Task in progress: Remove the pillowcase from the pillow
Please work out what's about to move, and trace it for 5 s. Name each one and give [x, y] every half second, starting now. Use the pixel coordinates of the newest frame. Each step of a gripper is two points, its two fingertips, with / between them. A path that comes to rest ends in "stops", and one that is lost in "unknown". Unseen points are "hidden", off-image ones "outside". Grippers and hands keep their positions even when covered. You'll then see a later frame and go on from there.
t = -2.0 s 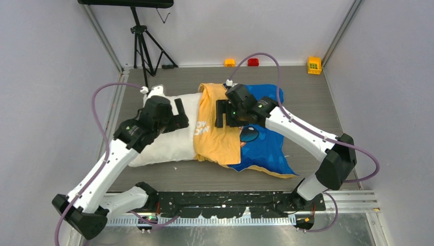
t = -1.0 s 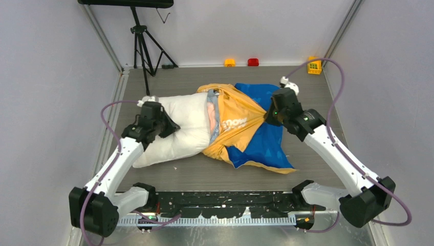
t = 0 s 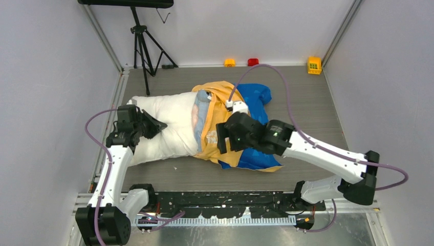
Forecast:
white pillow: [190, 126] [190, 126] [188, 125] [192, 125] [188, 127] [190, 131] [195, 135] [195, 135] [201, 130] [205, 126] [205, 126]
orange and blue pillowcase: [233, 126] [233, 126] [235, 121] [246, 103] [240, 111] [248, 119] [254, 122] [254, 124] [266, 134] [272, 132] [272, 132]
robot's left gripper: [165, 126]/[166, 125] [164, 125]/[165, 125] [161, 123]/[162, 122] [163, 118]/[164, 117] [161, 123]/[162, 122] [183, 140]/[184, 140] [186, 140]/[186, 139] [181, 137]/[182, 137] [182, 137]/[183, 137] [176, 109]/[197, 105] [216, 103]/[237, 107]
robot's right gripper: [219, 145]/[238, 140] [200, 149]/[220, 146] [226, 148]/[227, 148] [262, 128]/[265, 129] [256, 115]/[274, 115] [222, 105]/[241, 100] [209, 98]/[227, 90] [234, 91]/[250, 88] [265, 91]/[270, 91] [262, 83]/[264, 84] [261, 84]/[263, 85]

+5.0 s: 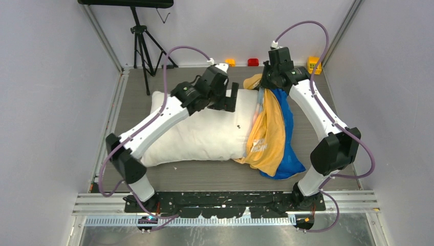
white pillow: [205, 126] [205, 126] [191, 118] [161, 127] [161, 129] [165, 128] [194, 95] [202, 87] [197, 86] stops
orange and blue pillowcase: [272, 132] [269, 135] [251, 131] [261, 121] [258, 120] [258, 124] stops
robot's left gripper: [212, 102]/[234, 106] [224, 116]/[226, 116] [190, 106]/[191, 105] [165, 107]/[166, 107] [163, 113]/[164, 112] [170, 109]/[171, 108] [189, 73]/[190, 73] [167, 89]/[187, 82] [154, 124]/[174, 120] [148, 127]/[168, 125] [148, 124]/[167, 123]
robot's right gripper: [261, 84]/[263, 84] [261, 88]/[263, 89] [277, 93]/[279, 94] [296, 89]/[298, 90] [271, 79]/[285, 88] [263, 92]/[277, 99] [268, 98]/[283, 105] [271, 102]/[286, 109] [281, 104]/[295, 113] [284, 115]/[300, 120] [286, 117]/[302, 121]

